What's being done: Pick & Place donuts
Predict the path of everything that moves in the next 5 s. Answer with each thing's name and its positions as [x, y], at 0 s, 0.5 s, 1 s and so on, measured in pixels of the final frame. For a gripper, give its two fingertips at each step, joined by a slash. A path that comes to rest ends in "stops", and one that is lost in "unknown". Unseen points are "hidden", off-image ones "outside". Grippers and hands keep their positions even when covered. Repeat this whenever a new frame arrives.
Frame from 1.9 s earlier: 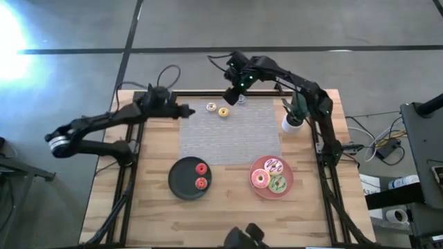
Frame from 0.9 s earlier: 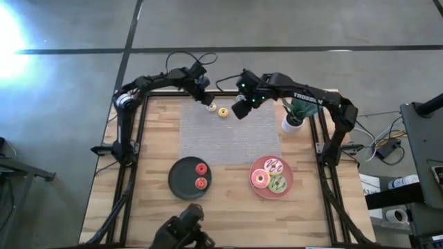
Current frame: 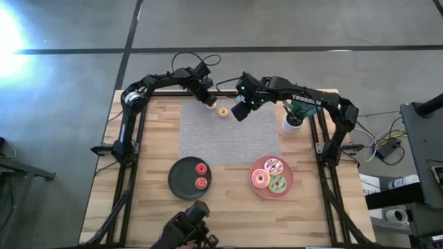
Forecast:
small white donut: [211, 105] [202, 111] [190, 148] [190, 164] stops
small blue donut: [241, 99] [241, 99] [241, 99] [241, 99] [241, 99] [241, 99] [241, 99] [239, 98] [235, 94] hidden [188, 166]
robot's left gripper: [210, 102]/[211, 103] [201, 110]/[201, 110] [188, 148]/[188, 148] [190, 161]/[190, 161] [189, 162]/[190, 165] [185, 157]/[186, 161] [180, 142]/[182, 146] [178, 138]/[180, 142] [177, 138]/[179, 141] [165, 140]/[168, 143] [160, 138]/[163, 141]
robot's right gripper: [242, 110]/[245, 108] [242, 109]/[245, 106] [238, 106]/[240, 104] [242, 108]/[244, 105] [239, 102]/[245, 99] [241, 100]/[247, 98] [238, 100]/[244, 98] [242, 100]/[245, 98] [238, 95]/[238, 95] [213, 122]/[213, 122] [189, 152]/[189, 152]

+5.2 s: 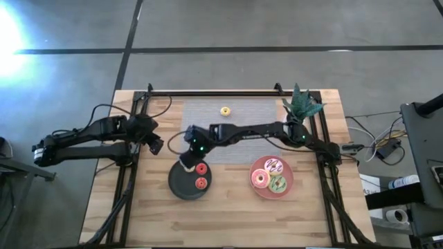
small blue donut: [188, 166] [189, 170] [189, 174] [190, 178] stops
small yellow donut: [225, 111] [225, 111] [225, 111] [225, 111] [225, 111] [225, 111] [225, 111] [225, 111] [226, 112] [222, 115] [201, 135]
robot's left gripper: [160, 138]/[163, 141] [162, 137]/[164, 140] [163, 136]/[165, 139] [169, 137]/[171, 140] [201, 131]/[202, 134] [216, 106]/[218, 108] [219, 104]/[222, 106] [221, 106]/[224, 108] [222, 110]/[224, 112] [229, 110]/[229, 110] [205, 130]/[205, 130]
robot's right gripper: [187, 160]/[187, 160] [190, 179]/[190, 179] [192, 177]/[194, 176] [199, 162]/[203, 156] [233, 140]/[240, 135] [256, 138]/[263, 135] [260, 137]/[267, 134] stops

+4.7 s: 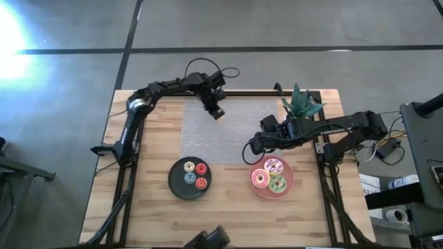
small yellow donut: [219, 116] [188, 148] [176, 171] stops
robot's left gripper: [219, 114]/[219, 114] [191, 143]/[191, 143] [174, 169]/[174, 169] [176, 169]/[178, 172] [176, 161]/[178, 164] [185, 171]/[183, 176] [178, 159]/[176, 163] [167, 153]/[164, 157] [172, 158]/[171, 160] stops
robot's right gripper: [261, 136]/[268, 132] [255, 136]/[260, 132] [246, 136]/[251, 132] [248, 138]/[252, 134] [257, 156]/[259, 152] [265, 151]/[264, 147] [268, 147]/[267, 143] [278, 144]/[277, 139] [274, 152]/[273, 148] [276, 155]/[275, 151] [281, 151]/[280, 147]

